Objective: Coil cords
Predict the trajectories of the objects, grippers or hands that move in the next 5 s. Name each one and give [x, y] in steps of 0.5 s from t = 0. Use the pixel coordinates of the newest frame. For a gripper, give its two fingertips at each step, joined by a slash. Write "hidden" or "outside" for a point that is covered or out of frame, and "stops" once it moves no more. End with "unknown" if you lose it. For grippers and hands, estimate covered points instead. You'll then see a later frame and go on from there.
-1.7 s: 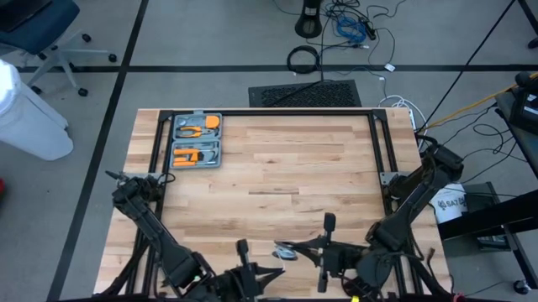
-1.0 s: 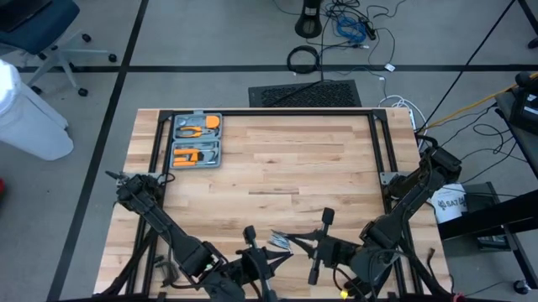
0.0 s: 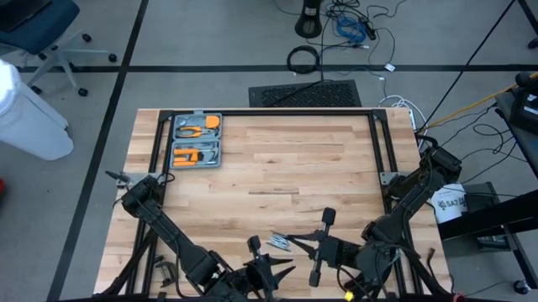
black round cord spool: [280, 241] [282, 246] [284, 251] [285, 253] [288, 255] [288, 254] [290, 252] [284, 242] [277, 233] [276, 224] [279, 217]
white cord: [281, 242] [285, 249] [288, 255] [290, 257] [292, 259] [292, 258] [293, 256] [285, 246] [278, 236] [276, 228] [278, 219]
robot's left gripper: [293, 260]/[295, 266] [290, 266]/[292, 273] [281, 280]/[283, 287] [285, 283]/[287, 291] [257, 265]/[261, 271] [249, 284]/[252, 291] [260, 289]/[262, 297] [263, 290]/[265, 298] [258, 292]/[259, 300] [253, 289]/[255, 297] [253, 290]/[255, 297]
robot's right gripper: [287, 237]/[287, 237] [289, 239]/[289, 239] [293, 246]/[293, 246] [296, 249]/[296, 249] [297, 250]/[297, 250] [296, 250]/[296, 250] [297, 249]/[297, 249] [292, 238]/[292, 238] [281, 230]/[281, 230] [277, 224]/[277, 224] [281, 214]/[281, 214]

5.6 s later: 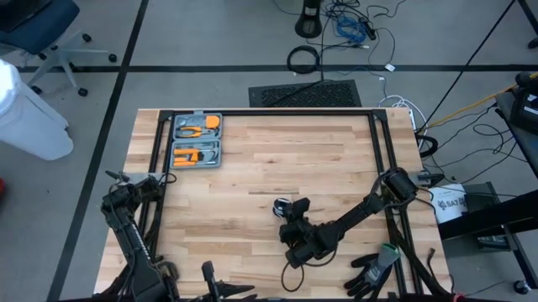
robot's left gripper: [254, 288]/[256, 296] [254, 288]/[256, 296] [254, 288]/[256, 296] [254, 288]/[256, 296] [273, 283]/[274, 291] [289, 237]/[289, 237] [272, 215]/[272, 216] [288, 198]/[288, 199] [270, 183]/[270, 183] [244, 186]/[244, 186] [229, 187]/[229, 187]
robot's right gripper: [282, 207]/[282, 207] [281, 201]/[282, 200] [281, 201]/[282, 195] [285, 209]/[286, 201] [297, 226]/[299, 217] [319, 229]/[319, 228] [335, 218]/[335, 218] [341, 212]/[341, 212] [342, 212]/[342, 212] [338, 207]/[338, 207] [335, 202]/[335, 202]

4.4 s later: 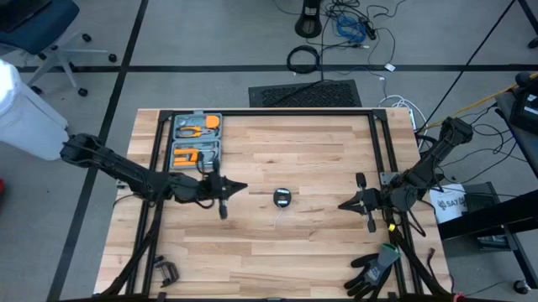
robot's left gripper: [249, 186]/[249, 186] [231, 187]/[231, 187] [224, 186]/[224, 186] [223, 186]/[223, 186] [223, 186]/[223, 186] [219, 188]/[219, 188] [213, 188]/[213, 188] stops
robot's right gripper: [339, 208]/[339, 208] [336, 201]/[336, 201] [337, 199]/[337, 199] [341, 189]/[341, 189] [339, 192]/[339, 192] [338, 190]/[338, 190] [338, 190]/[338, 190] [338, 189]/[338, 189] [338, 187]/[338, 187] [338, 187]/[338, 187] [337, 191]/[337, 191]

